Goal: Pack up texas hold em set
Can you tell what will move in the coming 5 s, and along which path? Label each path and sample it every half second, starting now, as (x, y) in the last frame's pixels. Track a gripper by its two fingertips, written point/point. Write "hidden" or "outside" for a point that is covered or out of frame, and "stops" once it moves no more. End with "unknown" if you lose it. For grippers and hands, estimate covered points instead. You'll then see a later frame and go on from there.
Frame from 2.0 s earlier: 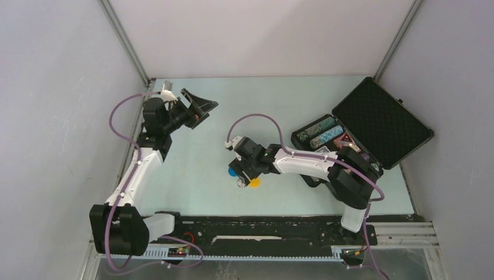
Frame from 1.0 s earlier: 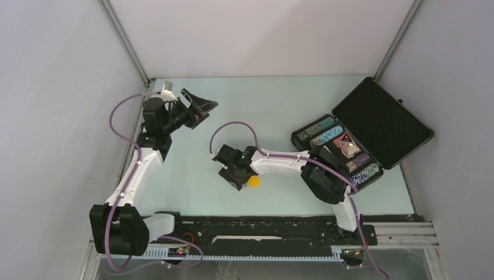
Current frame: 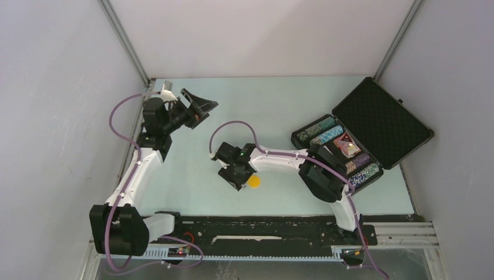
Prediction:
white striped poker chip: (242, 183) (242, 183) hidden hidden (275, 154) (273, 154) (270, 155) hidden hidden hidden (265, 156)
robot's left gripper: (208, 113)/(216, 103) (208, 113)/(216, 103) (208, 114)/(216, 103) (223, 121)/(231, 111) (254, 145)/(262, 140) (262, 156)/(269, 154) (263, 157)/(267, 156) (261, 154)/(266, 153) (265, 157)/(268, 157) (265, 158)/(266, 158) (266, 154)/(266, 154)
robot's right gripper: (237, 188)/(245, 179) (238, 186)/(244, 179) (242, 183)/(247, 176) (256, 166)/(262, 161) (272, 157)/(278, 152) (269, 157)/(275, 151) (267, 160)/(272, 154) (263, 161)/(268, 155) (263, 160)/(268, 155) (263, 160)/(268, 155) (265, 168)/(276, 160)

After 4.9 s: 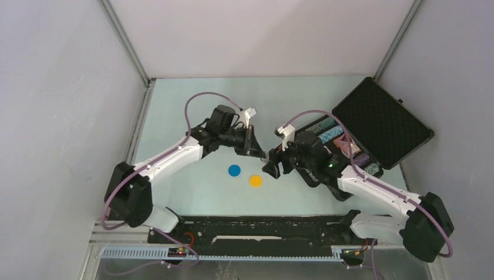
white striped poker chip: (264, 158) (272, 146) (274, 154) (275, 158) (274, 160) hidden hidden hidden hidden hidden hidden
robot's left gripper: (265, 156)/(265, 156) (270, 146)/(270, 146) (274, 153)/(274, 153) (274, 157)/(274, 157) (274, 159)/(274, 159) (235, 134)/(252, 144) (213, 130)/(236, 139) (212, 131)/(235, 142) (213, 131)/(237, 142) (215, 132)/(238, 144) (216, 133)/(239, 145)
robot's right gripper: (263, 167)/(275, 158) (276, 157)/(281, 154) (278, 153)/(279, 152) (279, 157)/(280, 155) (277, 159)/(277, 159) (319, 151)/(319, 151) (350, 183)/(350, 183) (347, 180)/(347, 180) (348, 183)/(348, 183) (349, 182)/(350, 181) (348, 182)/(353, 178)

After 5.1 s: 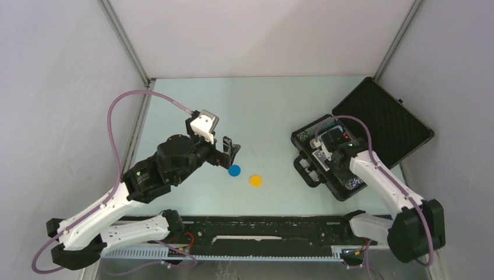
yellow round button: (255, 181) (255, 181) (255, 181) (255, 181) (255, 181) (255, 181) (255, 181) (255, 181) (257, 179) (261, 176) (311, 155)
robot's left gripper: (216, 133)/(239, 145) (208, 129)/(232, 138) (200, 124)/(225, 129) (201, 104)/(226, 108) (189, 113)/(215, 114) stops
robot's right gripper: (348, 181)/(355, 176) (330, 165)/(342, 157) (293, 149)/(309, 144) (283, 161)/(295, 159) (244, 173)/(262, 165) (251, 187)/(266, 176) (251, 186)/(265, 176) (248, 183)/(261, 175) (250, 184)/(260, 177) (255, 175)/(264, 169) (314, 151)/(325, 151)

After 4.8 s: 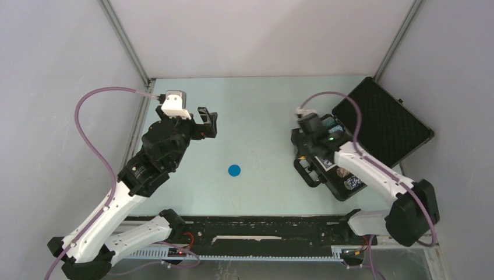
yellow round button: (303, 155) (326, 155) (323, 155) (322, 153) (322, 152) hidden hidden hidden hidden (322, 152) hidden
robot's left gripper: (188, 111)/(215, 112) (189, 112)/(215, 112) (189, 112)/(215, 112) (189, 112)/(215, 112) (189, 112)/(215, 112) (189, 112)/(215, 112) (180, 112)/(207, 111) (172, 113)/(199, 110) stops
robot's right gripper: (296, 153)/(307, 151) (320, 152)/(332, 153) (318, 153)/(330, 153) (318, 151)/(329, 151) (316, 151)/(330, 151) (297, 148)/(315, 144) (234, 168)/(249, 158) (228, 177)/(242, 165) (229, 175)/(242, 165) (229, 172)/(238, 166) (256, 162)/(266, 156)

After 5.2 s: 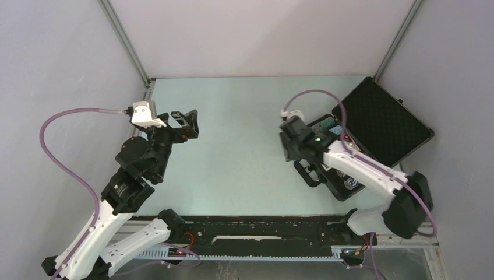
robot's left gripper: (169, 112)/(195, 109) (171, 112)/(197, 109) (172, 112)/(198, 109) (174, 112)/(201, 110) (175, 112)/(201, 110) (175, 112)/(201, 110) (173, 113)/(199, 111) (173, 114)/(199, 113) (179, 114)/(207, 114) stops
robot's right gripper: (289, 154)/(301, 151) (325, 160)/(337, 161) (324, 163)/(336, 164) (325, 162)/(336, 163) (325, 159)/(339, 161) (321, 154)/(340, 155) (341, 131)/(361, 141) (389, 107)/(399, 128) (376, 83)/(397, 91) (375, 96)/(393, 89) (388, 93)/(398, 88)

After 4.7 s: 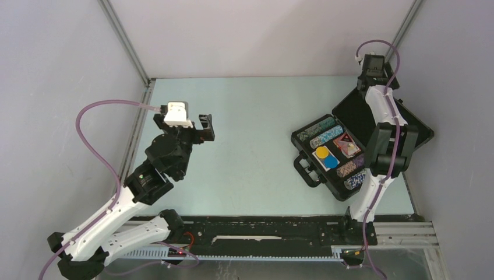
black poker case: (361, 139) (361, 139) (361, 139) (360, 139) (356, 141) (350, 144) (344, 148) (341, 153) stops
robot's left gripper: (181, 114)/(209, 114) (182, 114)/(210, 115) (182, 114)/(210, 114) (180, 113)/(208, 114) (182, 114)/(210, 115) (182, 115)/(210, 115) (178, 115)/(206, 115) (177, 115)/(205, 114) (179, 115)/(207, 114) (213, 123)/(237, 125) (268, 163)/(282, 160)
robot's right gripper: (382, 95)/(399, 87) (388, 94)/(399, 89) (387, 93)/(389, 92) (380, 92)/(382, 91) (366, 95)/(369, 94) (349, 104)/(351, 104) (331, 117)/(333, 117) (312, 131)/(319, 130) (300, 141)/(322, 139) (308, 135)/(328, 140) (314, 139)/(327, 147)

